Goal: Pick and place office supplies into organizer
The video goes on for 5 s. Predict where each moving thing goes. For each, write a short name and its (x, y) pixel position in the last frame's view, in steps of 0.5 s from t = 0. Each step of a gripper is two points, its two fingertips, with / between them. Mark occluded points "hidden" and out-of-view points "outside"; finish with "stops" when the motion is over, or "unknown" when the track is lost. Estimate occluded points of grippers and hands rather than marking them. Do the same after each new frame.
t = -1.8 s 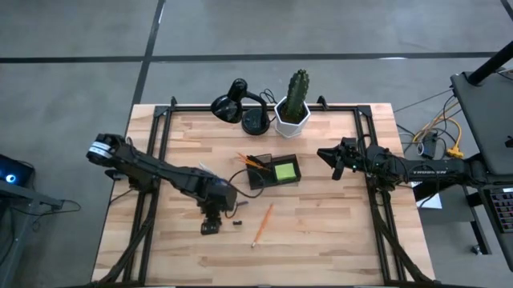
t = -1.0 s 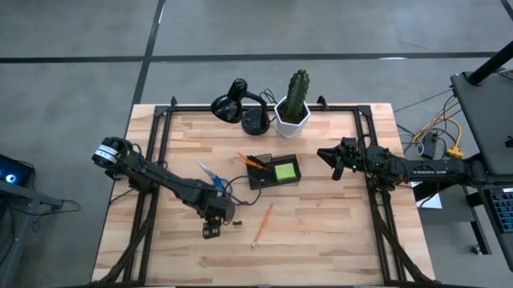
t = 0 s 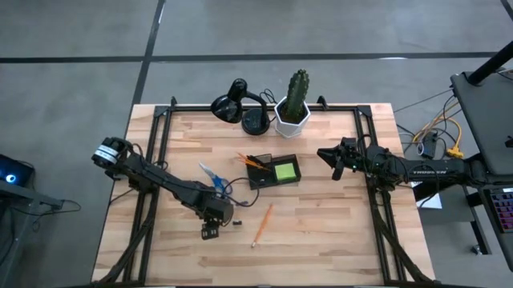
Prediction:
robot's left gripper: (215, 216)/(216, 227) (217, 218)/(217, 227) (217, 223)/(217, 223) (229, 210)/(229, 210) (250, 184)/(250, 184) (256, 177)/(256, 177) (255, 181)/(255, 181) (254, 180)/(254, 180) (254, 181)/(254, 181) (253, 179)/(254, 182) (254, 189)/(254, 191)

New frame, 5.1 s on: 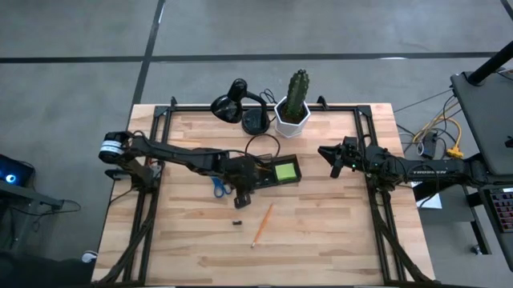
robot's left gripper: (254, 190)/(254, 192) (250, 202)/(250, 204) (245, 192)/(246, 199) (243, 199)/(243, 206) (241, 201)/(242, 208) (243, 201)/(245, 208) (244, 204)/(244, 205) (249, 204)/(249, 204) (265, 185)/(265, 186) (263, 173)/(263, 174) (262, 177)/(262, 177)

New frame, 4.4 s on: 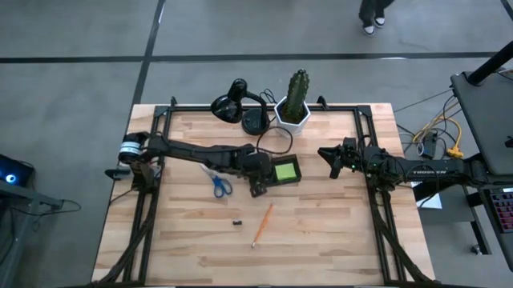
robot's left gripper: (263, 173)/(264, 173) (263, 176)/(263, 176) (261, 177)/(261, 177) (261, 179)/(262, 181) (262, 176)/(264, 183) (267, 174)/(269, 182) (262, 193)/(261, 201) (245, 210)/(245, 218) (237, 217)/(237, 225) stops

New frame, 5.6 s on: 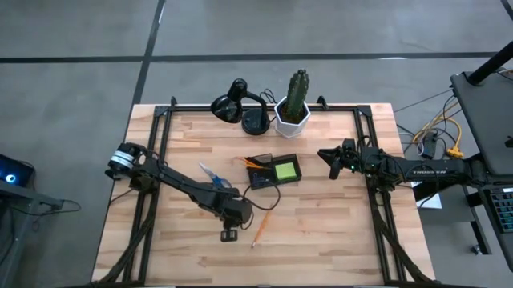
robot's left gripper: (239, 223)/(239, 224) (239, 223)/(239, 224) (241, 218)/(241, 218) (250, 202)/(250, 202) (264, 183)/(264, 183) (271, 174)/(271, 174) (268, 172)/(268, 172) (268, 172)/(268, 172) (268, 172)/(268, 172) (268, 171)/(268, 173) (273, 171)/(274, 174)

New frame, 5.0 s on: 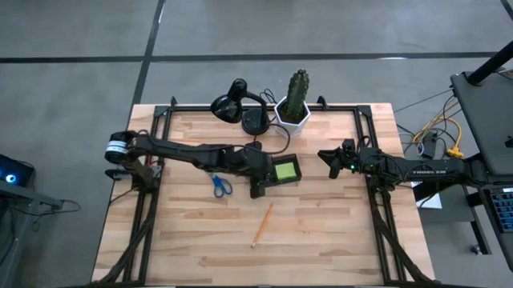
robot's left gripper: (273, 171)/(274, 174) (252, 184)/(251, 187) (228, 193)/(223, 199) (225, 185)/(218, 191) (228, 184)/(221, 189) (228, 185)/(221, 189) (228, 186)/(221, 190) (227, 187)/(220, 192) (226, 190)/(224, 191) (229, 188)/(226, 190) (232, 189)/(230, 191)

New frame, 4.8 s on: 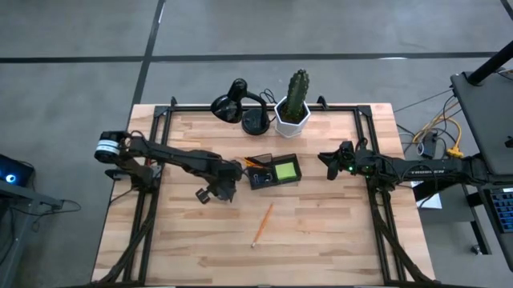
blue-handled scissors: hidden hidden (248, 183) (264, 176) (275, 158) (275, 141) (271, 143) (269, 147) (271, 149) stops
robot's left gripper: (229, 190)/(226, 192) (237, 191)/(236, 194) (254, 189)/(253, 192) (271, 173)/(270, 177) (277, 148)/(277, 152) (276, 133)/(277, 136) (268, 135)/(269, 138) (269, 138)/(270, 140) (272, 142)/(273, 145) (272, 142)/(274, 146) (272, 141)/(275, 150)

